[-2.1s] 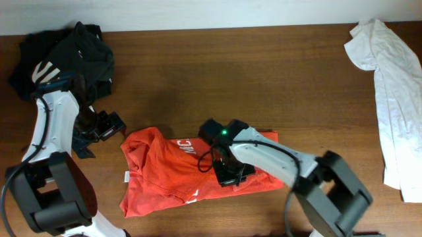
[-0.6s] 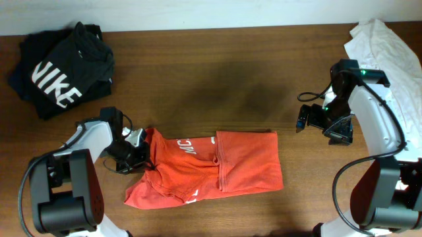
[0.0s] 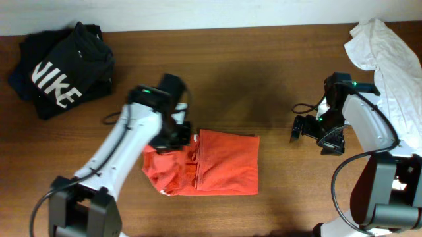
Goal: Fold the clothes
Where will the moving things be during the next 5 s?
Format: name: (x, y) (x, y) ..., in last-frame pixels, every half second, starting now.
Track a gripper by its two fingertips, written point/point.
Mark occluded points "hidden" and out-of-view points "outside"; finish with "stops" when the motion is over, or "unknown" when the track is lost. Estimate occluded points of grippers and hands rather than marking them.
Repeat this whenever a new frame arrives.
red T-shirt with white lettering: (204, 163) (229, 166) (231, 166) (231, 166) (232, 164) (235, 163) (235, 163) (235, 162) (237, 161) (239, 160) (240, 160)
robot's left gripper: (178, 149)/(179, 149) (254, 160)/(255, 160) (205, 117)/(240, 121) (143, 158)/(174, 150) stops
robot's right gripper: (292, 141)/(321, 153) (291, 143)/(320, 155) (297, 139)/(325, 153) (232, 146)/(253, 144) (279, 136)/(281, 136) (213, 137)/(237, 130) (247, 139)/(247, 139) (291, 133)/(301, 133) (226, 173)/(240, 165) (280, 163)/(280, 163) (265, 148)/(294, 148)

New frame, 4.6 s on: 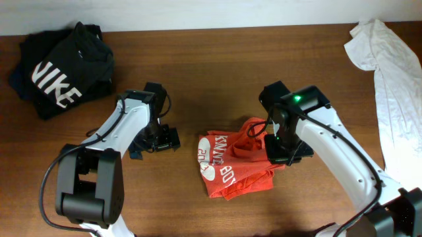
red T-shirt with white lettering: (239, 159) (240, 161) (246, 159) (256, 155) (257, 155) (257, 155) (258, 156) (260, 156) (263, 156) (265, 156) (200, 113)
robot's left gripper: (144, 158)/(174, 150) (144, 157)/(174, 150) (144, 157)/(174, 149) (144, 157)/(175, 149) (144, 157)/(175, 149) (144, 157)/(175, 149) (144, 157)/(174, 149) (144, 157)/(174, 149) (206, 149)/(232, 152) (227, 157)/(245, 159) (190, 124)/(190, 124)
robot's right gripper: (283, 163)/(284, 163) (260, 144)/(281, 144) (275, 141)/(275, 141) (285, 136)/(317, 139) (302, 154)/(303, 154) (283, 133)/(299, 134) (258, 146)/(266, 145) (288, 155)/(295, 156) (330, 105)/(362, 121) (338, 108)/(370, 125) (338, 108)/(370, 125)

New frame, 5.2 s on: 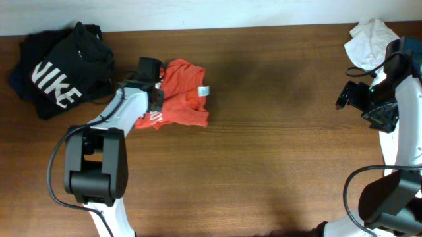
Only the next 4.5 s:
red T-shirt with white lettering: (174, 96) (125, 76) (76, 56) (73, 58) stops
robot's left gripper: (144, 100)/(145, 100) (81, 50)/(82, 49) (31, 74)/(38, 69) (59, 52)/(72, 44) (35, 70)/(75, 54) (76, 140)/(114, 122) (102, 142)/(141, 144) (105, 152)/(140, 149) stops
robot's right gripper: (338, 108)/(370, 125) (338, 108)/(370, 125) (338, 108)/(370, 125) (338, 108)/(370, 126) (338, 108)/(370, 126) (338, 108)/(370, 125) (339, 107)/(370, 125) (338, 107)/(370, 125) (339, 98)/(375, 115) (306, 140)/(339, 143)

